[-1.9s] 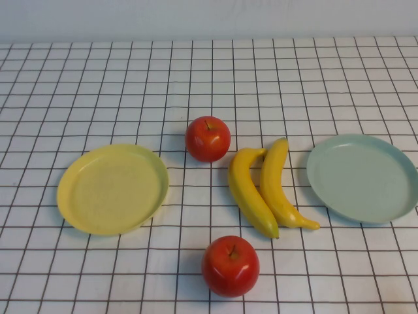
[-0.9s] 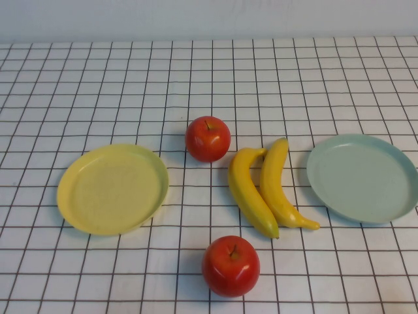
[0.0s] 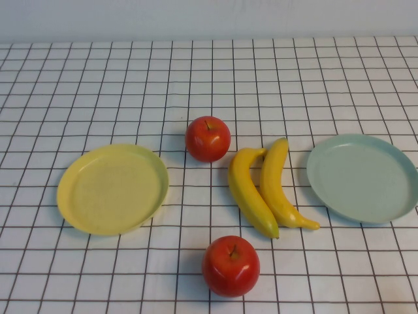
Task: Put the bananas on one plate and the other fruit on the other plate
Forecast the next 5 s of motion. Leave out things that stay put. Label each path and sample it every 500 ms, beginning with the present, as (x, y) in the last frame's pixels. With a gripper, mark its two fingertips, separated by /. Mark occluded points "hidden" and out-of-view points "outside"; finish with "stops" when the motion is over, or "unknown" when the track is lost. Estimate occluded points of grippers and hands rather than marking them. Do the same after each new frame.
red apple: (231, 266) (231, 266) (231, 266) (231, 266) (220, 269) (209, 273) (218, 297) hidden hidden hidden hidden
robot's left gripper: outside outside (93, 197)/(118, 213) (212, 205)/(244, 242) (235, 230)/(266, 264) (222, 214)/(250, 252) (216, 230)/(243, 274) (215, 260)/(243, 306) (206, 267)/outside (174, 305)/outside outside

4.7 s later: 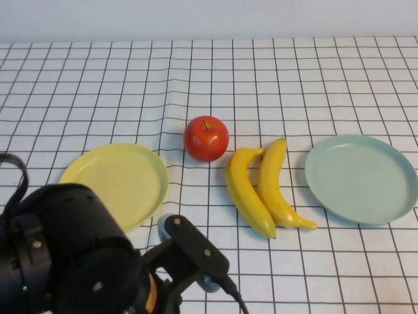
red apple: hidden hidden hidden hidden (208, 313) (224, 313) hidden (227, 313) (228, 312) (202, 281) (101, 159)
robot's left gripper: outside outside outside outside outside (185, 305)/outside (204, 283)/outside (200, 300)/outside (213, 299)/outside (205, 259)/(229, 292) (83, 136)/(115, 150)

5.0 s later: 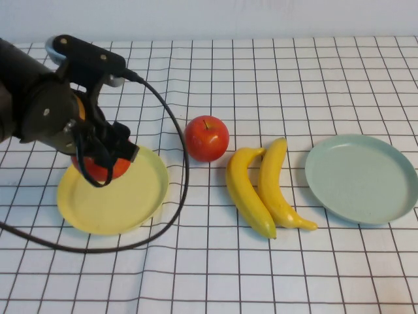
red apple: (101, 159) (101, 183) (108, 171) (117, 159) (118, 151) stops
robot's left gripper: (83, 136)/(115, 150) (87, 166)/(115, 177) (90, 155)/(130, 169) (58, 80)/(99, 92) (9, 138)/(9, 138) outside outside (61, 141)/(61, 141) (138, 95)/(138, 95) (140, 97)/(140, 97) (173, 118)/(173, 118)

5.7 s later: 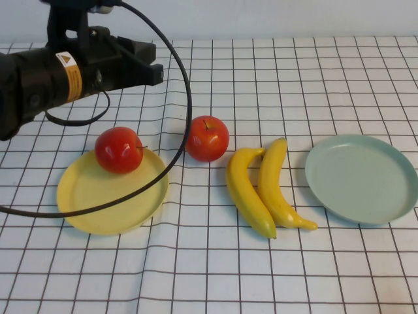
red apple: (206, 139) (206, 139) (206, 139) (207, 139) (208, 139) (202, 124) (173, 124) (124, 159) (104, 189) (107, 194) (108, 197)
robot's left gripper: (152, 52)/(152, 52) (131, 27)/(131, 27) (148, 113)/(160, 119) (189, 118)/(222, 130) (195, 127)/(226, 140) (196, 127)/(222, 139) (159, 86)/(190, 103) (86, 164)/(122, 177) (88, 166)/(122, 178) (87, 183)/(127, 194) (38, 119)/(89, 131)

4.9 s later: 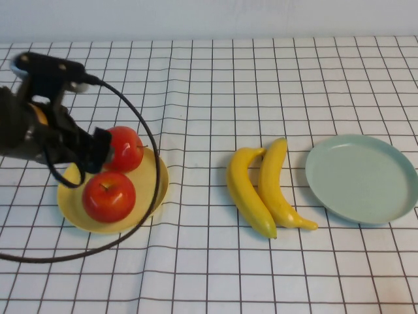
robot's left gripper: (62, 140)/(108, 153) outside outside outside outside stops
robot's right gripper: outside outside outside outside outside outside outside outside outside (396, 199)/(396, 199) (321, 175)/(321, 175)

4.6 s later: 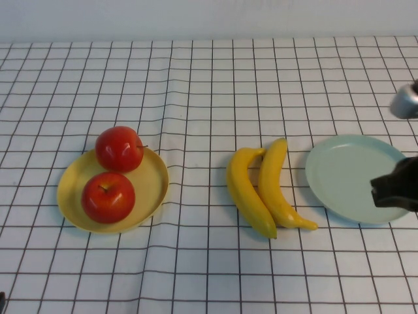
yellow banana: (276, 188) (276, 188) (277, 188) (320, 182) (390, 172) (377, 166) stops
yellow banana: (248, 192) (248, 192) (246, 192) (244, 192) (242, 192) (242, 192) (242, 192) (242, 192) (309, 172) (348, 166) (349, 169)
robot's right gripper: (379, 194)/(379, 194) (303, 169)/(303, 169) (254, 181)/(282, 172) (268, 167)/(286, 162) (369, 175)/(390, 173) (354, 173)/(382, 171) (240, 158)/(265, 144) (228, 203)/(247, 187) (285, 138)/(303, 129) (330, 181)/(350, 178) (328, 140)/(342, 137)

